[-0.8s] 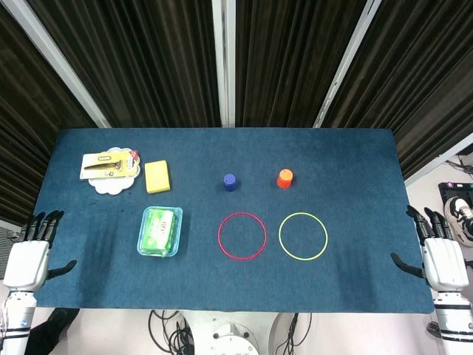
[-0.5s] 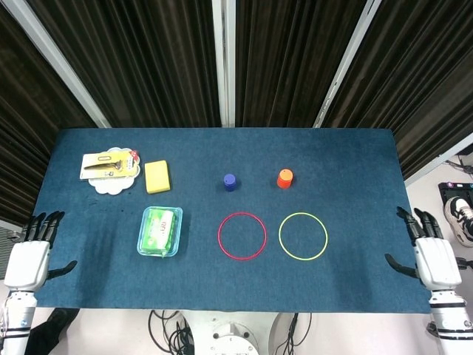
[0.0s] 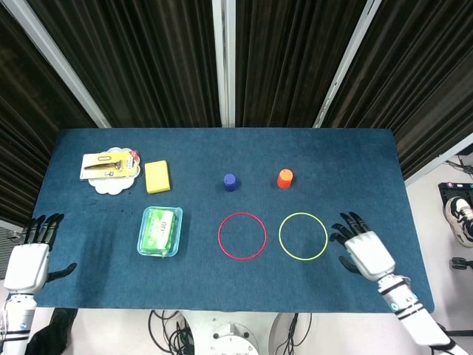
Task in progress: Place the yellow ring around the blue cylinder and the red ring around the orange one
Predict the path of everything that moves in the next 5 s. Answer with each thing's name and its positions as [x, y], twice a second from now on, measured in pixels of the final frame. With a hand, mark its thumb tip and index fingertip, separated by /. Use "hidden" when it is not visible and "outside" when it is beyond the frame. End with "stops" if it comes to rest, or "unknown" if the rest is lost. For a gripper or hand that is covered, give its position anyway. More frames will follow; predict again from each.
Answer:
yellow ring: [303, 236] [303, 236] [309, 237] [312, 235] [299, 216] [261, 188] [237, 177] [235, 175] [234, 181] stops
left robot hand: [76, 264]/[63, 214] [75, 266]/[61, 217] [74, 267]/[61, 217] [73, 267]/[60, 217] [74, 267]/[60, 218] [72, 268]/[59, 219] [71, 269]/[58, 220] stops
right robot hand: [340, 257]/[330, 239] [324, 251]/[317, 240] [323, 251]/[317, 244] [320, 249]/[316, 244] [306, 232]/[303, 227] [272, 209]/[268, 204] [250, 206]/[245, 198] [251, 214]/[244, 198] [258, 219]/[247, 201] [265, 237]/[250, 219] [265, 254]/[252, 244]

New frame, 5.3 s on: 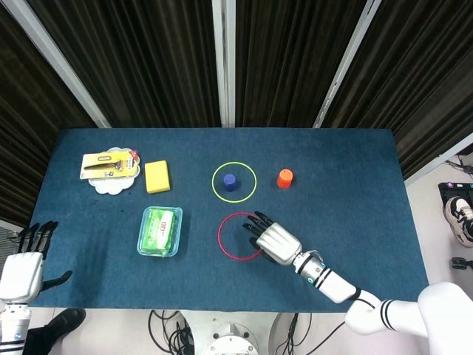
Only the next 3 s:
red ring: [242, 236] [236, 240] [247, 225] [279, 185] [290, 174] [285, 188] [286, 190]
right robot hand: [261, 252]/[252, 244] [259, 253]/[251, 246] [266, 242]/[261, 236] [295, 207]/[292, 202] [307, 195]/[302, 188] [311, 201]/[305, 181] [333, 201]/[329, 171]

